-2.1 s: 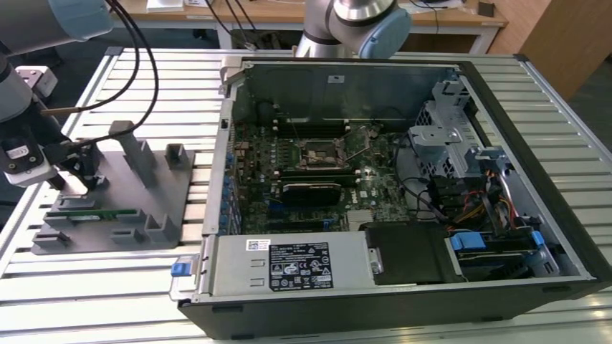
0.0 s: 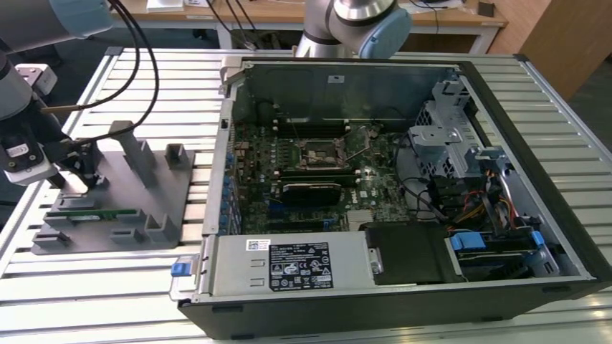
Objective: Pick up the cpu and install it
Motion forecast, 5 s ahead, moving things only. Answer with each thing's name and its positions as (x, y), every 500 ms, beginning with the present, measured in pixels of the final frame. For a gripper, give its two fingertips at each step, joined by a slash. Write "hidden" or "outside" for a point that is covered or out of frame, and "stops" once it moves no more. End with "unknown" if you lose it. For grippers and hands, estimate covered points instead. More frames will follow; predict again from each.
silver square CPU: (75, 184) (73, 183) (72, 181) (71, 180) (69, 178) (68, 177) (65, 175) (64, 173) (62, 171) (60, 169) (57, 167)
gripper: (97, 190)/(71, 191) (97, 189)/(70, 190) (96, 188)/(69, 189) (94, 186)/(68, 187) (93, 185)/(66, 186) (92, 184)/(65, 184) (90, 182)/(63, 183) (89, 180)/(62, 181) (87, 178)/(60, 179) (86, 176)/(58, 177) (84, 174)/(56, 175)

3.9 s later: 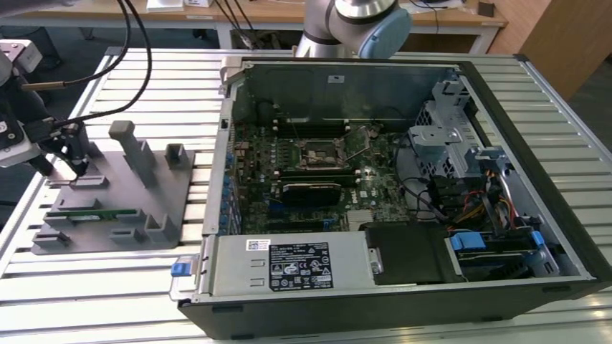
silver square CPU: (62, 171) (60, 169) (58, 167) (55, 165) (54, 163) (52, 162) (50, 160) (48, 158) (45, 155) (40, 149) (34, 144)
gripper: (88, 178)/(60, 179) (86, 176)/(58, 177) (84, 174)/(56, 175) (82, 172)/(54, 173) (81, 170)/(52, 171) (79, 168)/(50, 169) (77, 166)/(48, 167) (75, 164)/(46, 164) (74, 161)/(44, 162) (70, 156)/(39, 157) (65, 151)/(34, 151)

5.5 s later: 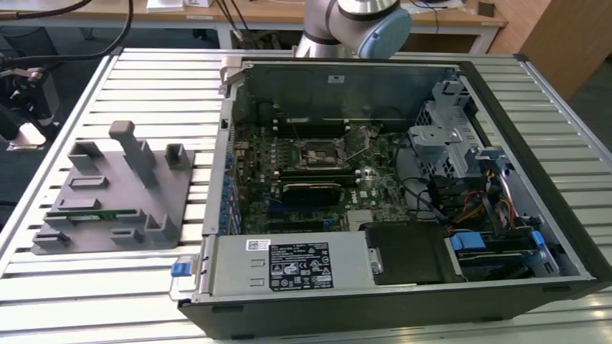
silver square CPU: (27, 138) (18, 126) (9, 114) (1, 102) (0, 91) (0, 87) (2, 86) (10, 85) (18, 85) (25, 85) (33, 85)
gripper: (59, 143)/(27, 144) (52, 135)/(19, 135) (44, 124)/(10, 125) (36, 113)/(1, 114) (24, 98)/outside (24, 98)/outside (36, 98)/outside (48, 98)/(11, 98) (56, 97)/(19, 98) (64, 97)/(28, 97) (71, 97)/(34, 97)

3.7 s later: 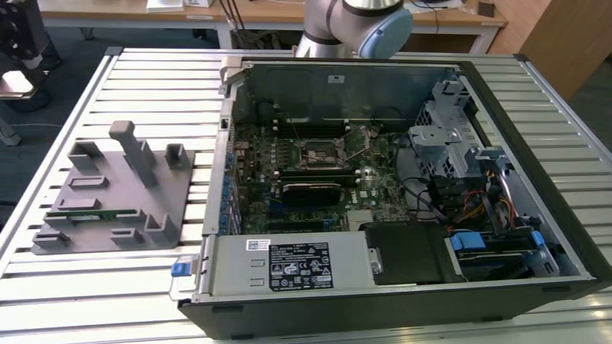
silver square CPU: (13, 85) (21, 85) (28, 85) (36, 85) (43, 85) (50, 85) (56, 85) (62, 85) (68, 85) (74, 85) (80, 85)
gripper: (51, 97)/(14, 98) (59, 97)/(23, 97) (67, 97)/(30, 97) (73, 97)/(37, 97) (79, 97)/(43, 97) (84, 97)/(48, 97) (90, 97)/(54, 97) (96, 97)/(60, 97) (101, 97)/(65, 97) (106, 97)/(71, 97) (111, 97)/(76, 97)

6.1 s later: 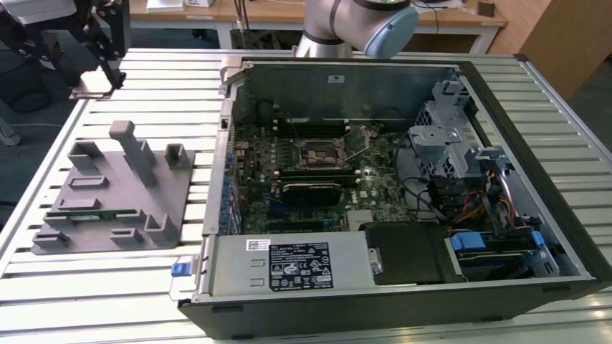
silver square CPU: (93, 84) (99, 84) (105, 84) (111, 84) (116, 84) (121, 84) (127, 84) (132, 84) (137, 84) (142, 84) (147, 84)
gripper: (124, 97)/(88, 97) (130, 96)/(95, 97) (135, 96)/(100, 96) (140, 96)/(105, 96) (145, 96)/(110, 96) (150, 96)/(115, 96) (155, 96)/(120, 96) (159, 96)/(125, 96) (164, 96)/(129, 96) (169, 96)/(134, 96) (174, 96)/(139, 96)

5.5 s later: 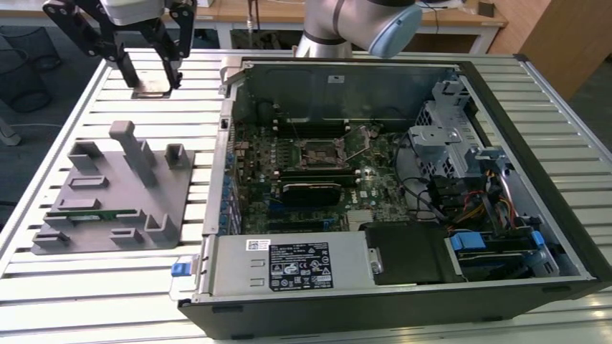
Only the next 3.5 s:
silver square CPU: (152, 84) (157, 84) (163, 84) (169, 84) (175, 84) (181, 84) (186, 84) (191, 84)
gripper: (178, 96)/(144, 96) (183, 96)/(149, 96) (189, 96)/(154, 96) (194, 96)/(160, 96) (200, 96)/(166, 96) (206, 95)/(172, 96) (210, 95)/(176, 95) (215, 95)/(181, 95)

